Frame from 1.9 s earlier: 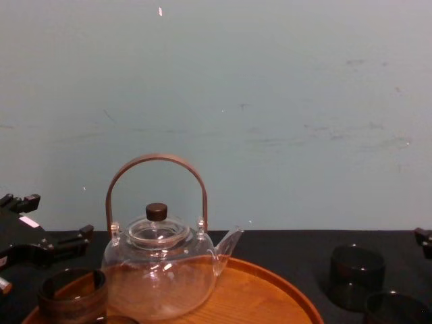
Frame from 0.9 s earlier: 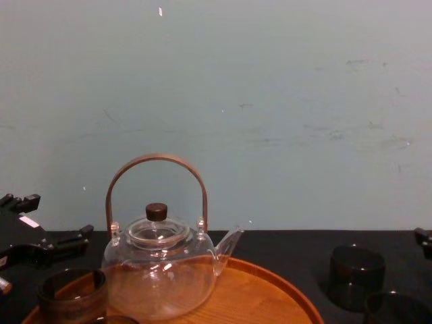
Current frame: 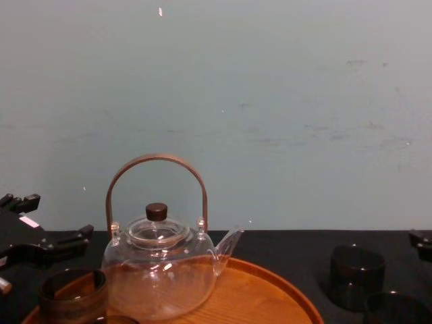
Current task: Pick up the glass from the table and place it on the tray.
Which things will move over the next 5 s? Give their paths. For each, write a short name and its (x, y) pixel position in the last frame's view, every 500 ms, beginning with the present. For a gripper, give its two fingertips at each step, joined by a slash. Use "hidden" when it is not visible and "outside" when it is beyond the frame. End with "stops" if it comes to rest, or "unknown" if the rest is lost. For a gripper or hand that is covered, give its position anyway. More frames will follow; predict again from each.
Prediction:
right gripper: (412, 238)/(431, 215) (395, 252)/(431, 230) (388, 288)/(431, 264) (391, 308)/(431, 284) outside outside outside outside (373, 323)/(415, 318) (365, 323)/(405, 315) (366, 323)/(403, 316)

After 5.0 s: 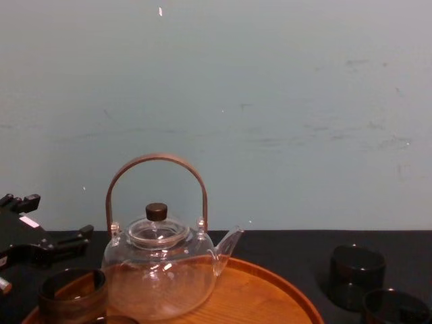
dark tinted glass: (396, 319) (397, 319) (396, 319) (395, 319) (383, 318) (324, 316) (265, 315) (211, 322) (205, 323) stops
right gripper: (366, 323)/(403, 316) (370, 323)/(402, 317) (369, 323)/(401, 316) (368, 323)/(400, 316) (356, 323)/(387, 315) (297, 323)/(330, 313) (238, 323)/(273, 311) (185, 323)/(219, 322) outside outside outside

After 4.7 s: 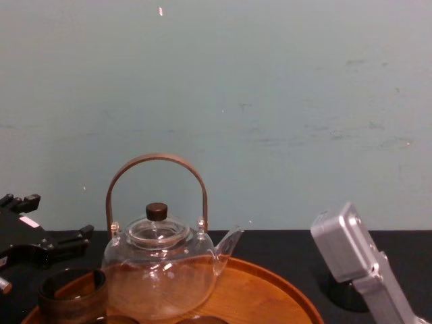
right gripper: outside outside outside (265, 315)/(305, 269) (300, 306)/(340, 270) (335, 297)/(375, 272) (369, 288)/(410, 273) (352, 283)/(391, 267) (337, 283)/(375, 265) (326, 281)/(363, 263) (328, 280)/(361, 265)

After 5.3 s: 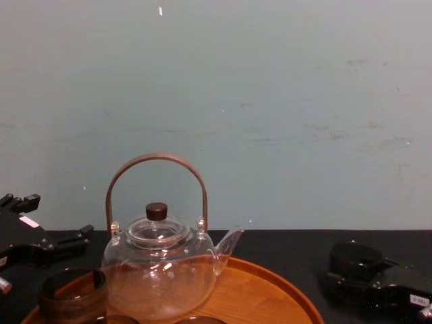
dark tinted glass: (355, 274) (357, 273) (344, 259) (316, 262) (288, 266) (263, 271) (253, 281) (248, 294) stops
right gripper: (329, 280)/(360, 266) (331, 279)/(362, 265) (317, 268)/(349, 250) (289, 273)/(321, 253) (261, 278)/(294, 255) (237, 284)/(269, 258) (226, 296)/(259, 268) (223, 310)/(255, 278) (222, 313)/(254, 281) (222, 313)/(255, 281) (222, 309)/(256, 277)

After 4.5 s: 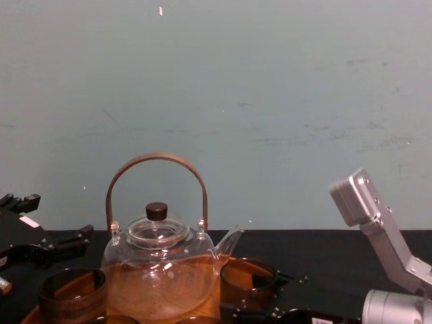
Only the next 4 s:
right gripper: (222, 313)/(255, 281) (222, 309)/(256, 277) (223, 305)/(257, 273) (223, 301)/(258, 269) (247, 269)/(283, 238) (272, 236)/(308, 207) (349, 243)/(387, 216) (396, 255)/(431, 232) (393, 255)/(431, 234)

